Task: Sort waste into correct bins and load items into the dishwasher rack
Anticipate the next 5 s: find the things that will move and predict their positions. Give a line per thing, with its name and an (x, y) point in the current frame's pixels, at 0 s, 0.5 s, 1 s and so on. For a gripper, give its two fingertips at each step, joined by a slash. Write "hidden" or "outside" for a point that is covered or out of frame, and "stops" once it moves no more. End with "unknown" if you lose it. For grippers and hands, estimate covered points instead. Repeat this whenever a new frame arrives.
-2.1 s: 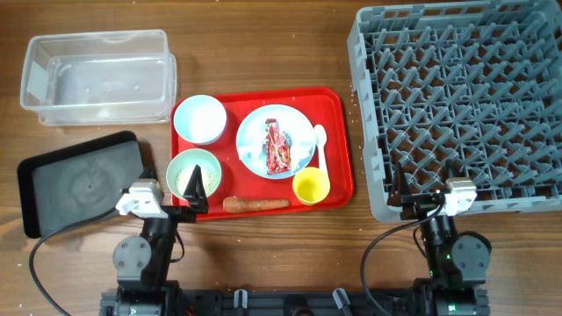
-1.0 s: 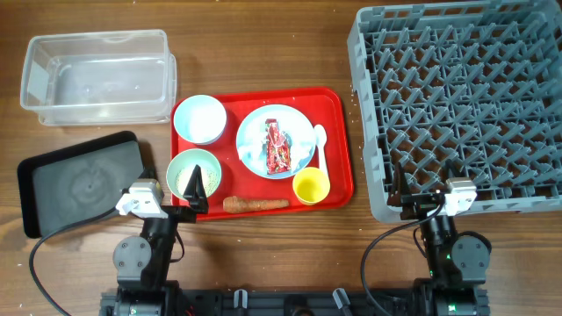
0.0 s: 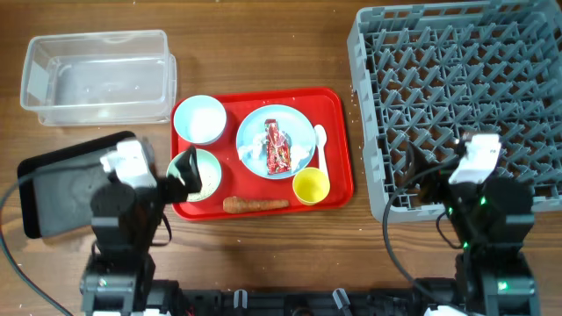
small crumpled white tissue: (251, 147) hidden hidden hidden hidden hidden (132, 68) (132, 68) (132, 68) hidden (132, 68)
red candy wrapper: (278, 147) (278, 147) (278, 147) (278, 147) (278, 147) (278, 147) (278, 147) (278, 146) (257, 124) (116, 50) (122, 85)
robot's left gripper: (147, 153)/(192, 147) (168, 127)/(208, 120) (246, 131)/(269, 133) (259, 134)/(259, 134) (126, 47)/(127, 47) (100, 60)/(128, 46) (239, 120)/(273, 122) (272, 149)/(278, 149) (254, 125)/(254, 125) (111, 59)/(111, 59) (153, 74)/(176, 66)

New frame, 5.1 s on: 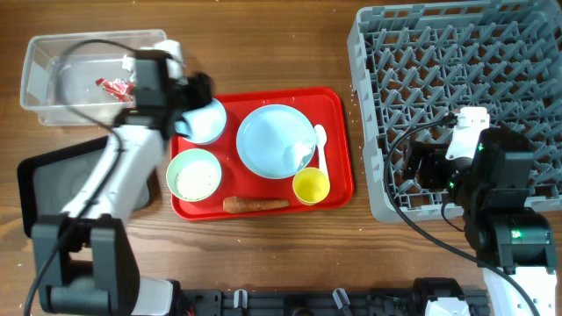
crumpled white napkin: (302, 154) hidden hidden hidden (115, 103) stops
yellow cup: (311, 186) (311, 186) (311, 186) (311, 186) (311, 186) (311, 186) (309, 186) (302, 183) (298, 139) (320, 119) (335, 122)
robot's left gripper: (183, 85)/(206, 79) (285, 142)/(307, 147) (279, 129)/(279, 129) (95, 61)/(112, 51) (101, 77)/(125, 62) (214, 135)/(253, 131) (262, 175)/(303, 184) (292, 182)/(292, 182) (277, 117)/(277, 117) (306, 122)/(306, 122) (322, 126)/(322, 126)
robot's right gripper: (404, 142)/(454, 142) (404, 143)/(454, 143) (404, 143)/(454, 143) (404, 143)/(454, 143) (404, 143)/(454, 143) (404, 144)/(454, 144) (404, 148)/(453, 148) (403, 149)/(453, 149) (363, 133)/(399, 124) (340, 143)/(342, 113) (341, 139)/(341, 114)

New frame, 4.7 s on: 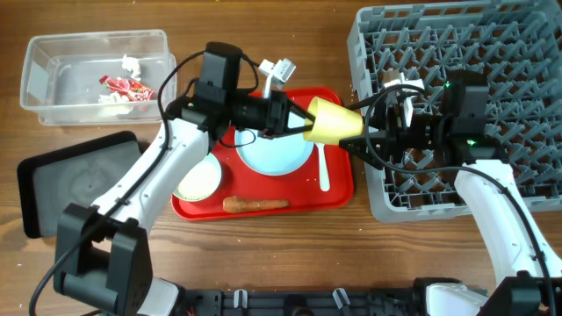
yellow cup: (334, 122) (335, 122) (336, 119) (344, 110) (439, 88) (504, 134) (523, 144) hidden (522, 140) stops
robot's left gripper: (319, 125)/(319, 125) (322, 126)/(322, 126) (324, 121)/(324, 121) (292, 117)/(302, 110) (155, 128)/(181, 115) (145, 130)/(172, 117) (145, 130)/(172, 117) (142, 132)/(174, 117) (141, 136)/(175, 120) stops
robot's right gripper: (340, 143)/(342, 113) (342, 133)/(341, 112) (339, 133)/(338, 114) (337, 117)/(344, 104) (441, 94)/(471, 101) (531, 146)/(555, 169) (520, 121)/(551, 154) (466, 89)/(502, 109) (323, 140)/(358, 134) (312, 163)/(336, 160) (321, 156)/(327, 156)

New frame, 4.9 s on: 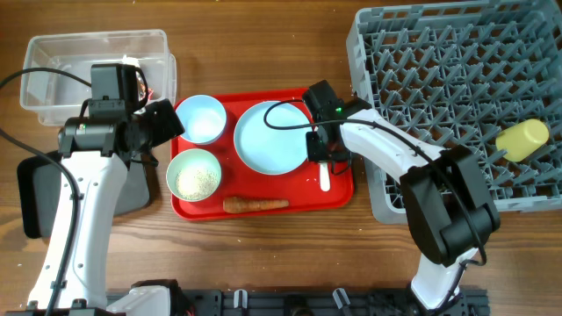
white plastic spoon: (322, 156) (344, 155) (366, 153) (387, 152) hidden hidden hidden hidden hidden hidden hidden
light blue plate: (273, 138) (273, 138) (273, 138) (273, 138) (273, 138) (273, 138) (273, 138) (273, 138) (270, 140) (290, 112) (479, 25)
robot's left gripper: (141, 137)/(175, 121) (141, 137)/(175, 121) (141, 137)/(175, 121) (141, 137)/(176, 120) (177, 116)/(211, 105) (273, 135)/(304, 140) (175, 139)/(220, 127) (114, 161)/(148, 129) stops
robot's right gripper: (320, 156)/(328, 156) (324, 159)/(328, 159) (386, 130)/(390, 129) (385, 143)/(389, 143) (418, 125)/(435, 126) (450, 135)/(474, 142) (434, 129)/(459, 136) (303, 123)/(327, 117) (303, 141)/(313, 140) (329, 109)/(329, 109) (536, 19)/(537, 19)

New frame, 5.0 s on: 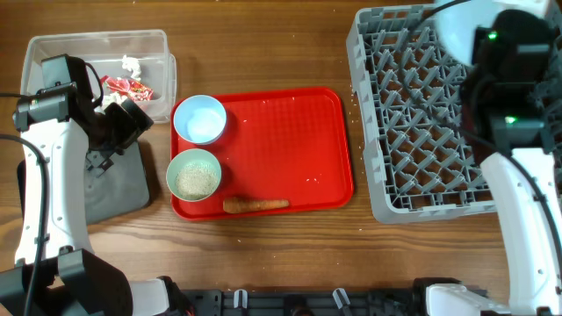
light blue plate: (479, 25) hidden hidden hidden (502, 64) stops
light blue bowl: (200, 119) (200, 119) (200, 119) (200, 119) (200, 119) (200, 119) (200, 119) (200, 119) (202, 120) (237, 112) (432, 63)
robot's right gripper: (536, 19)/(537, 19) outside outside (518, 64)/(555, 57) (420, 64)/(461, 48) (300, 98)/(326, 85) (284, 102)/(309, 91) (213, 123)/(235, 115) (216, 127)/(234, 124) (247, 119)/(247, 119) (455, 39)/(456, 39)

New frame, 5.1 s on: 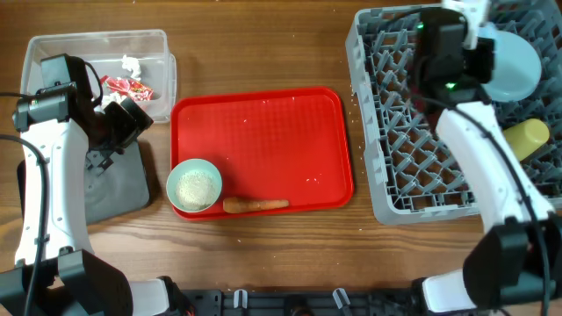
light blue plate: (501, 66) (504, 66) (501, 66) (501, 66) (501, 66) (501, 66) (502, 66) (511, 62) (521, 59) stops
light blue bowl: (479, 51) (482, 60) (444, 77) hidden (439, 80) (429, 83) (429, 83) (429, 83) (429, 83) (429, 83) hidden
robot's left gripper: (114, 159)/(148, 126) (114, 158)/(148, 126) (114, 158)/(148, 126) (114, 158)/(148, 125) (115, 159)/(149, 127) (115, 159)/(149, 127) (115, 159)/(149, 127) (115, 159)/(149, 127) (115, 160)/(149, 127) (115, 159)/(149, 126) (166, 162)/(205, 139)
robot's right gripper: (496, 46)/(496, 46) (489, 60)/(489, 60) (433, 63)/(461, 53) (428, 64)/(471, 57) (464, 92)/(465, 92) (477, 94)/(478, 95) (473, 93)/(477, 94) (496, 68)/(503, 72) outside (510, 82)/(537, 98) (370, 120)/(406, 123)

